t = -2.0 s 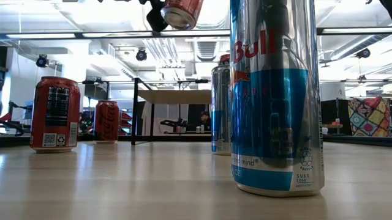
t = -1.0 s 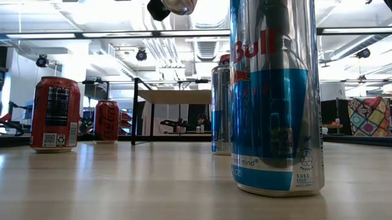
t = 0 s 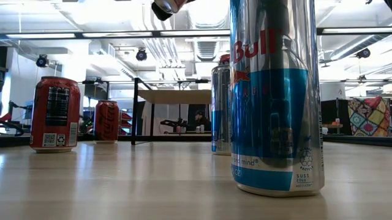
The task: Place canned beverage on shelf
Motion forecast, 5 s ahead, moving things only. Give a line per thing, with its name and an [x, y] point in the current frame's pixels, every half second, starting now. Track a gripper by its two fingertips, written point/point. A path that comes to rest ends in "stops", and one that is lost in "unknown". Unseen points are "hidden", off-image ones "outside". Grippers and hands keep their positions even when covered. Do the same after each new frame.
red-orange Fanta can: [171, 1] [197, 12] [204, 31] [211, 50] [218, 68] [218, 68] [220, 68] [223, 68] [228, 67] stops
robot's left gripper: outside [208, 20]/[210, 6] [223, 51]/[229, 42] [223, 68]/[231, 60] [220, 64]/[229, 55] [205, 49]/[213, 40] [192, 79]/[201, 75] [200, 84]/[207, 81] [209, 85]/[217, 81] [190, 78]/[198, 74] [200, 68]/[209, 64]
robot's right gripper: outside outside outside outside outside outside outside outside outside outside outside/[257, 6]

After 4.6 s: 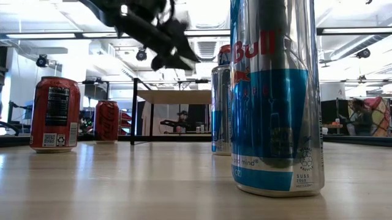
robot's left gripper: [192, 69]/[199, 62] [204, 71]/[214, 66] [216, 82]/[226, 78] [202, 88]/[212, 86] [162, 65]/[171, 61] [113, 48]/[118, 38] [59, 62]/[48, 46] [47, 92]/[20, 80] [67, 101]/[47, 94] [89, 92]/[92, 83] [81, 59]/[49, 48]
robot's right gripper: outside/[262, 2] outside/[258, 7] outside/[262, 2] outside outside/[247, 1] outside/[222, 11] outside/[197, 5] outside/[192, 9] outside/[195, 5] outside/[206, 1] outside/[211, 4]

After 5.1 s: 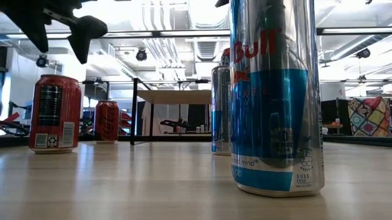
red Coca-Cola can: [55, 114] [56, 114] [69, 114] [91, 114] [98, 115] stops
robot's left gripper: [82, 63]/[48, 54] [83, 84]/[42, 81] [89, 95]/[52, 93] [107, 95]/[100, 87] [115, 93]/[112, 82] [141, 43]/[138, 32] [120, 26]/[121, 8] [115, 13]/outside [117, 17]/[120, 1] [117, 35]/[119, 15] [121, 38]/[125, 19]
robot's right gripper: outside/[212, 4] outside/[214, 6] outside/[214, 7] outside/[214, 10] outside/[214, 7] outside/[213, 6] outside outside outside outside outside

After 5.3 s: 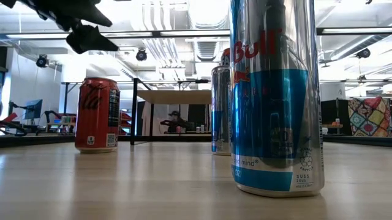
red Coca-Cola can: [98, 115] [98, 114] [99, 114] [99, 115] [100, 116] [74, 121] [48, 126] [21, 132] [8, 132] [0, 131] [0, 132]
robot's left gripper: [116, 49]/[111, 28] [107, 91]/[100, 80] [114, 93]/[105, 83] [121, 76]/[117, 65] [113, 67]/[101, 50] [109, 80]/[88, 69] [112, 99]/[95, 95] [66, 93]/[73, 83] [13, 114]/[35, 112] [16, 124]/[30, 127] [7, 95]/[11, 86]
robot's right gripper: outside outside outside outside outside outside outside outside outside outside outside/[221, 4]

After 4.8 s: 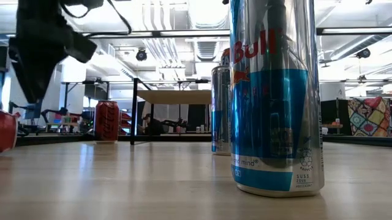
red Coca-Cola can: [0, 131] [0, 132] hidden hidden hidden [189, 133] [191, 133] [194, 133] stops
red Coca-Cola can: [107, 122] [107, 122] [107, 122] [107, 122] [107, 122] [107, 122] [107, 122] [107, 122] [107, 122] [106, 122] [109, 100]
robot's left gripper: [31, 102]/[38, 99] outside outside [1, 149]/outside [82, 96]/[87, 87] [108, 79]/[113, 69] [95, 73]/[110, 70] [104, 86]/[119, 83] [97, 97]/[117, 97] [97, 114]/[116, 114] [91, 103]/[107, 103]
robot's right gripper: outside/[220, 1] outside/[225, 12] outside/[225, 11] outside/[223, 15] [203, 0]/[219, 20] outside/[212, 13] outside/[217, 9] outside/[241, 1] outside/[250, 1] outside/[249, 8] outside/[248, 10]

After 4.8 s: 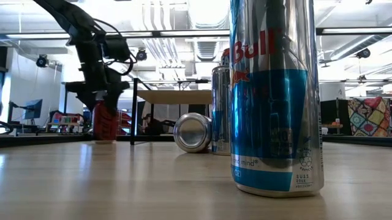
red Coca-Cola can: [105, 122] [115, 68] [152, 54] [186, 65] [196, 73] [198, 76] stops
robot's left gripper: [97, 114]/[112, 115] [107, 64]/[120, 62] [145, 50]/[156, 47] [177, 59]/[188, 56] [188, 69]/[199, 66] [190, 75]/[202, 72] [186, 71]/[199, 66] [183, 46]/[196, 38] [170, 37]/[184, 28] [143, 32]/[152, 9] [127, 41]/[133, 15]
robot's right gripper: outside/[249, 10] outside/[249, 11] [244, 0]/[258, 15] [256, 0]/[270, 15] outside/[275, 10] [264, 4]/[279, 18] [263, 4]/[278, 18] outside/[273, 15] [249, 1]/[264, 20] [224, 15]/[242, 38] [203, 42]/[232, 61]

